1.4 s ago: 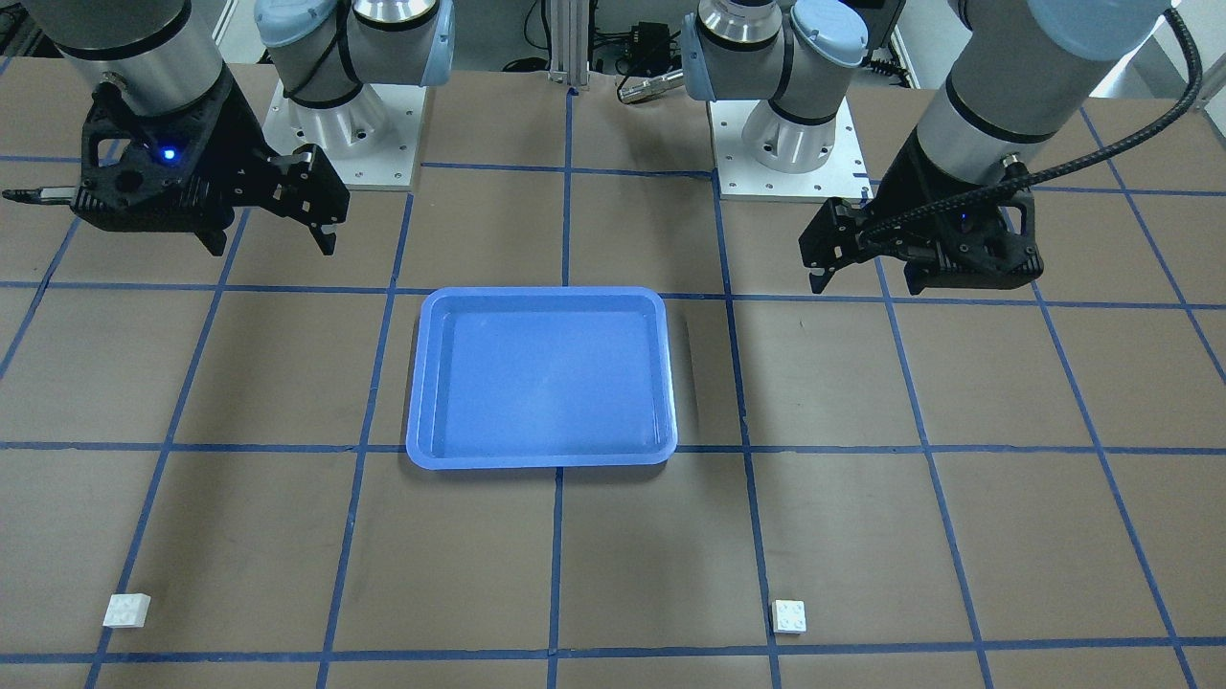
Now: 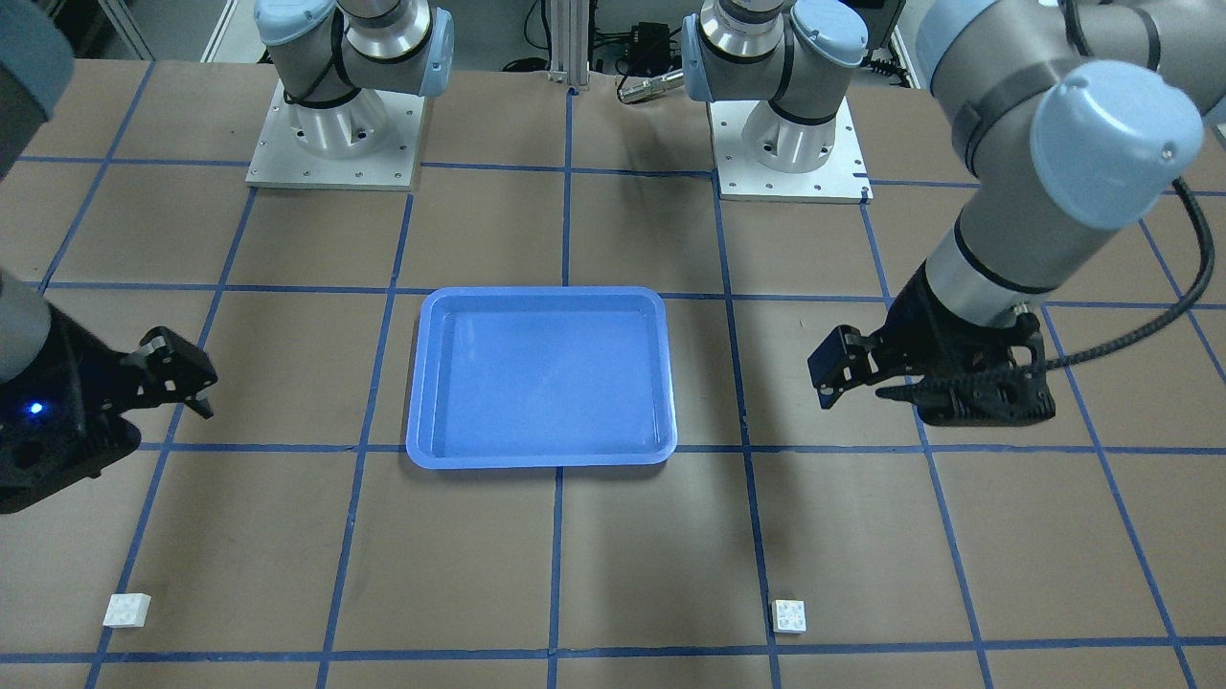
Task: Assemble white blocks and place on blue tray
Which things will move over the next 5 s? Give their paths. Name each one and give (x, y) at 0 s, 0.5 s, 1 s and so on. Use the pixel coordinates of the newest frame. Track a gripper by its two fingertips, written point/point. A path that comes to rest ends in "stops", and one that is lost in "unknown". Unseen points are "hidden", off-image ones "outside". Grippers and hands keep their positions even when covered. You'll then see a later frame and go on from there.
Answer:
white block: (126, 611) (126, 611) (126, 611) (126, 611) (126, 611) (126, 611) (126, 611) (125, 608) (121, 601) (180, 534) (252, 465)
white block: (789, 616) (789, 616) (789, 616) (789, 616) (789, 616) (789, 616) (789, 616) (778, 599) (745, 546) (653, 461) (581, 396)
robot's left gripper: (911, 398)/(824, 399) (893, 536)/(811, 537) (838, 595)/(766, 595) (816, 608)/(747, 602) (809, 615)/(756, 610) (811, 621)/(762, 616) (807, 620)/(763, 616) (798, 612)/(771, 610) (751, 541)/(722, 540) (662, 444)/(634, 444) (587, 393)/(561, 392)
robot's right gripper: (206, 408)/(103, 461) (88, 492)/(10, 580) (89, 537)/(44, 627) (105, 562)/(75, 651) (122, 565)/(93, 651) (131, 566)/(103, 651) (140, 565)/(116, 642) (145, 572)/(127, 631) (133, 586)/(123, 619) (161, 543)/(152, 577) (270, 436)/(267, 466)

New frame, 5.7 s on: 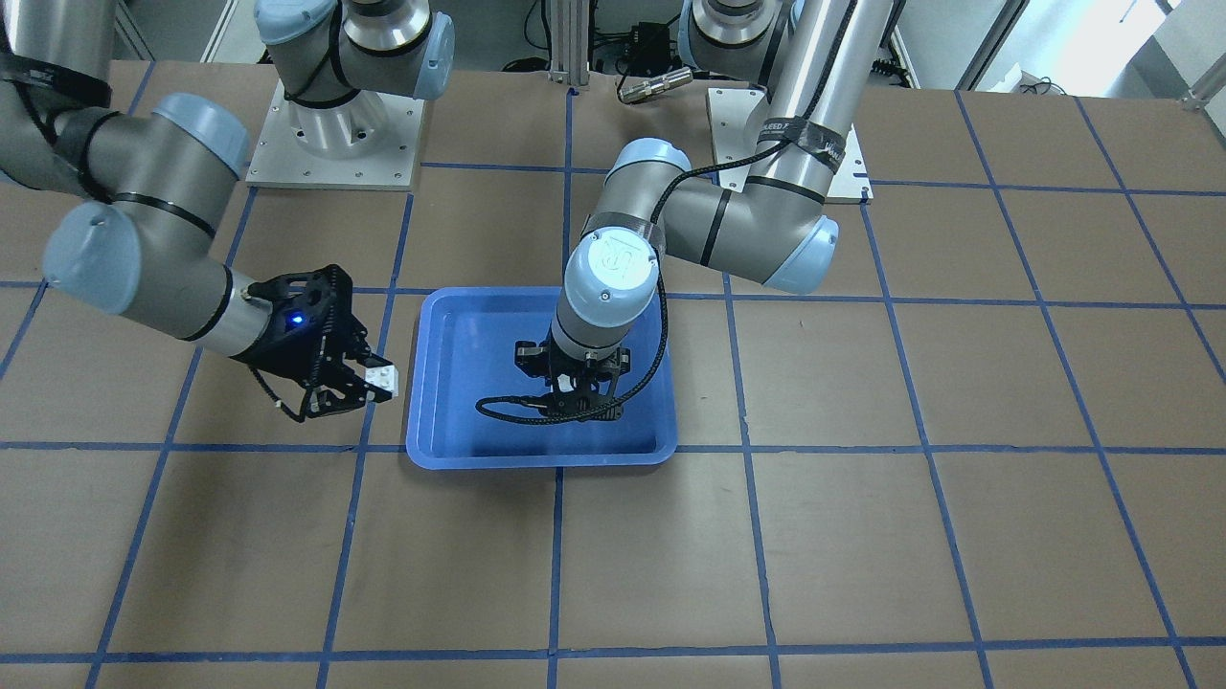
white block: (381, 381) (423, 382) (464, 383) (505, 385) (514, 383) (521, 382) stops
robot's left gripper: (573, 381)/(547, 380) (576, 380)/(536, 377) (599, 383)/(537, 379) (632, 395)/(580, 398) (598, 384)/(596, 384) (587, 376)/(587, 376) (582, 380)/(581, 380) (575, 385)/(575, 385) (575, 385)/(575, 385) (573, 384)/(572, 384) (566, 380)/(566, 381)
robot's right gripper: (416, 364)/(415, 389) (478, 355)/(477, 379) (486, 370)/(485, 393) (515, 374)/(515, 396) (530, 372)/(531, 395) (533, 370)/(534, 392) (533, 369)/(533, 392) (534, 367)/(533, 393) (529, 363)/(518, 424) (494, 382)/(466, 452) (418, 363)/(358, 440)

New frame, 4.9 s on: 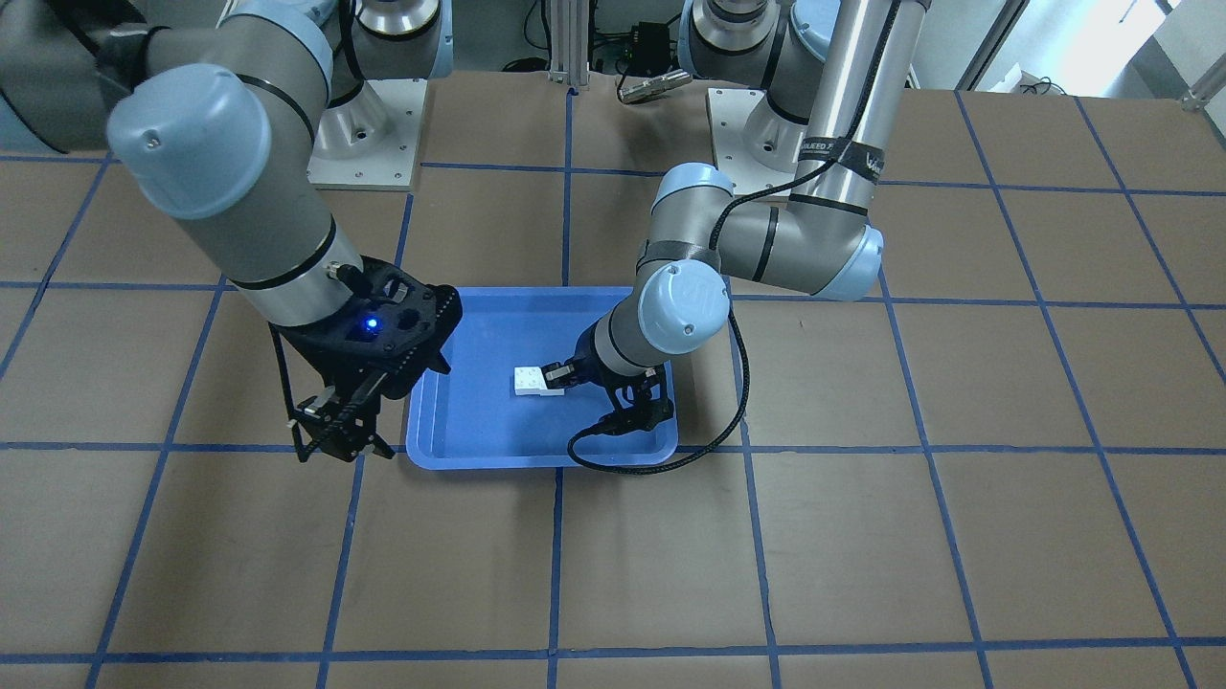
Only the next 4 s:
robot's left gripper: (567, 381)/(567, 381) (567, 381)/(567, 381) (595, 402)/(592, 403) (711, 407)/(667, 416) (891, 404)/(800, 405) (960, 338)/(862, 339) (926, 283)/(830, 288) (907, 274)/(816, 278) (909, 275)/(818, 278)
robot's right gripper: (441, 371)/(390, 448) (359, 337)/(273, 408) (301, 294)/(179, 315) (329, 254)/(220, 261) (335, 259)/(230, 262) stops

